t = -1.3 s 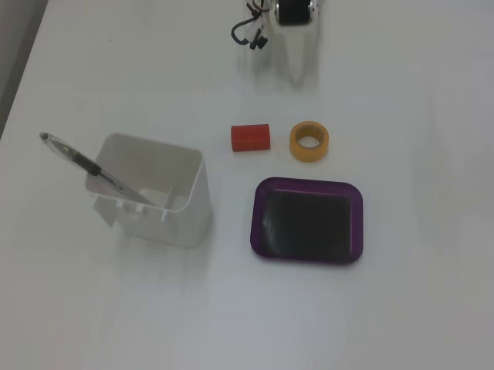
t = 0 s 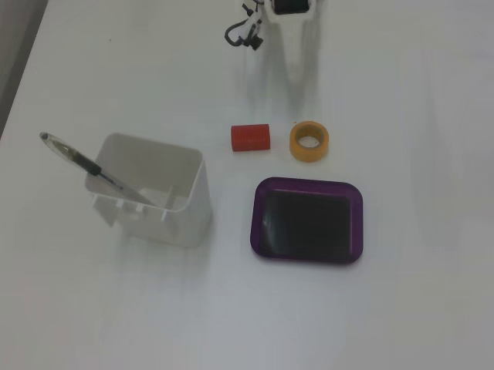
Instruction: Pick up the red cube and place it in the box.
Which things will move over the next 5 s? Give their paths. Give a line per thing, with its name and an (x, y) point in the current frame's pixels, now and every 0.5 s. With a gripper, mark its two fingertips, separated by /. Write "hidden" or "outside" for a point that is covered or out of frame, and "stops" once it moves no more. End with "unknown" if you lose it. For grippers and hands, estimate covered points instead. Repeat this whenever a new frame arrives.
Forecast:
red ribbed block: (251, 138) (251, 138) (251, 138) (251, 136) (251, 134) (264, 144) (286, 164) (307, 183) (289, 209) stops
gripper: (294, 77)/(293, 77) (268, 86)/(266, 95) (264, 128)/(263, 154) (246, 126)/(243, 152) (247, 129)/(245, 146) (257, 116)/(257, 121) (332, 88)/(336, 91) (301, 182)/(302, 187) (285, 205)/(284, 210) (285, 196)/(284, 205) (286, 161)/(285, 177)

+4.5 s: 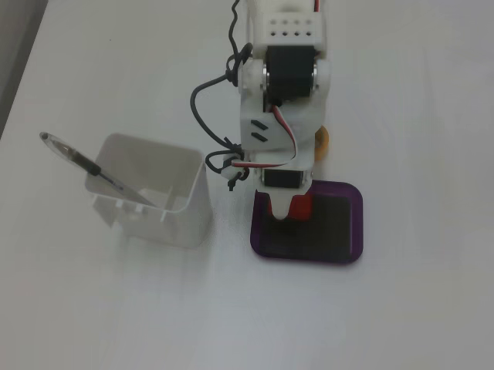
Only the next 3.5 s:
gripper: (285, 196)/(284, 205) (286, 161)/(285, 177) (287, 41)/(286, 48) (287, 37)/(286, 49) (287, 79)/(286, 86) (287, 92)/(286, 96) (287, 90)/(287, 90) (287, 90)/(287, 90)

